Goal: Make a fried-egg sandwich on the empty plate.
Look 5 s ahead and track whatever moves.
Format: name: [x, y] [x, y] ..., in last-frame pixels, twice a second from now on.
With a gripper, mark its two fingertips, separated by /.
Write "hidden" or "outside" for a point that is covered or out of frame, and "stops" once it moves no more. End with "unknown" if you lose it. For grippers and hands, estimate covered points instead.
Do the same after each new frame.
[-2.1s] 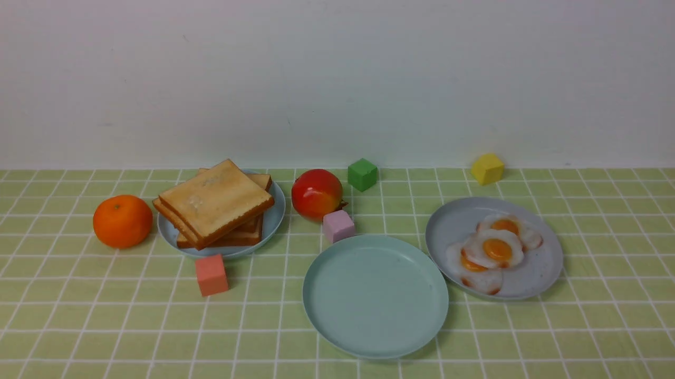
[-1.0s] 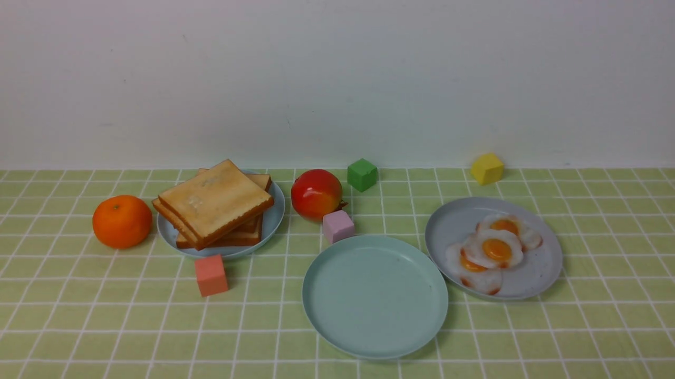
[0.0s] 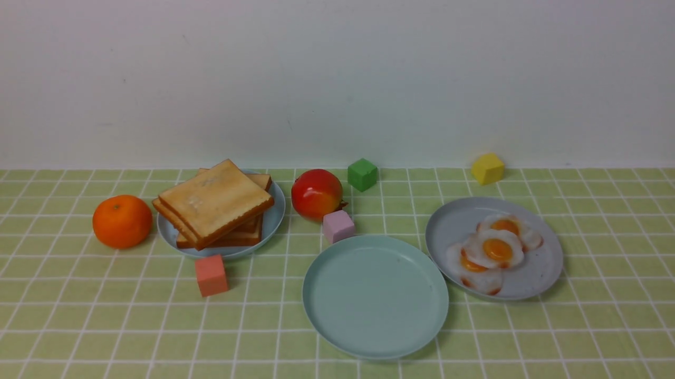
toast slice: [215, 200] [215, 200] [215, 200] [216, 200] [227, 206] [276, 233] [325, 260] [364, 283] stops
robot's left gripper: outside [26, 178]/[50, 160] [128, 210]/[149, 196] [160, 214]/[188, 199] [188, 226]/[208, 211] [186, 212]/[188, 211] [256, 192]/[259, 191] [324, 290]/[329, 289] [283, 262]/[328, 259] [342, 217]/[359, 224] [362, 219]/[362, 219]
robot's right gripper: outside outside [643, 231]/[670, 235] [638, 217]/[664, 220] [636, 197]/[661, 201] [633, 217]/[658, 222] [633, 217]/[659, 221] [635, 209]/[662, 213] [594, 187]/[644, 191] [524, 229]/[565, 242] [513, 229]/[540, 250]

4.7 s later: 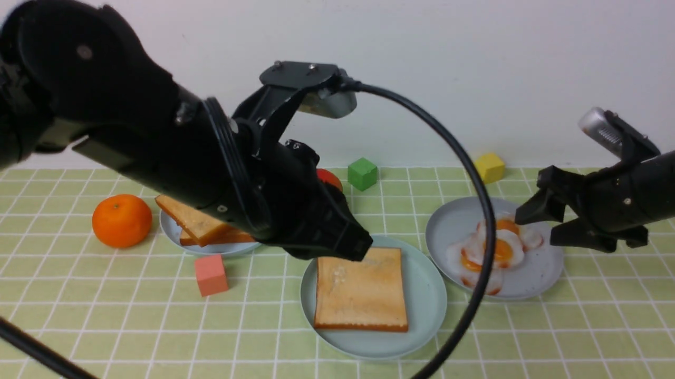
toast slice: [213, 203] [213, 203] [213, 203] [213, 203] [213, 203] [213, 203] [213, 203] [215, 203] [220, 202] [301, 225] [366, 251]
fried egg: [494, 248] [494, 248] [505, 247] [420, 256] [368, 266] [367, 275] stops
robot's left gripper: [362, 247]/[362, 248] [363, 215]/[363, 215] [357, 220]/[357, 220] [253, 207]/[253, 207] [231, 278]/[231, 278] [227, 281]/[228, 282] [158, 206]/[167, 198] [178, 240]/[203, 213] [199, 228]/[207, 218] [230, 181]/[235, 176] [334, 272]/[340, 269]
robot's right gripper: [518, 219]/[550, 236] [507, 239]/[531, 262] [527, 250]/[531, 253] [491, 218]/[493, 221] [381, 242]/[397, 250] [449, 177]/[481, 185] [485, 229]/[524, 210] [485, 234]/[526, 218] [483, 251]/[522, 235] [490, 249]/[529, 232] [490, 247]/[528, 231]

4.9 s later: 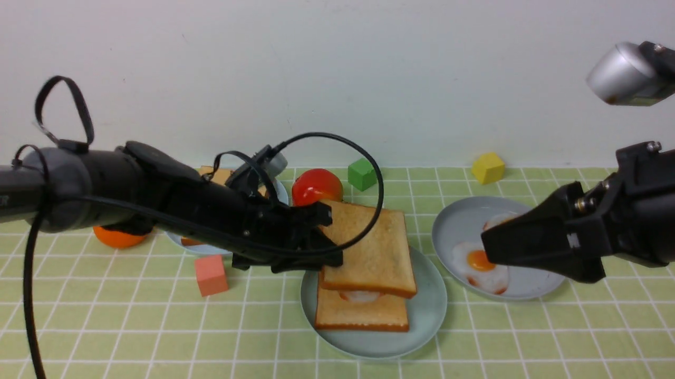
toast slice: [366, 248] [366, 267] [366, 277] stops
robot's left gripper: [332, 262]/[339, 259] [325, 289]/[341, 282] [272, 282]/[308, 263] [184, 320]/[223, 312] outside outside outside outside stops
robot's right gripper: [490, 247]/[528, 231] [495, 265]/[530, 247] [638, 231]/[638, 231] outside outside outside outside outside outside outside outside

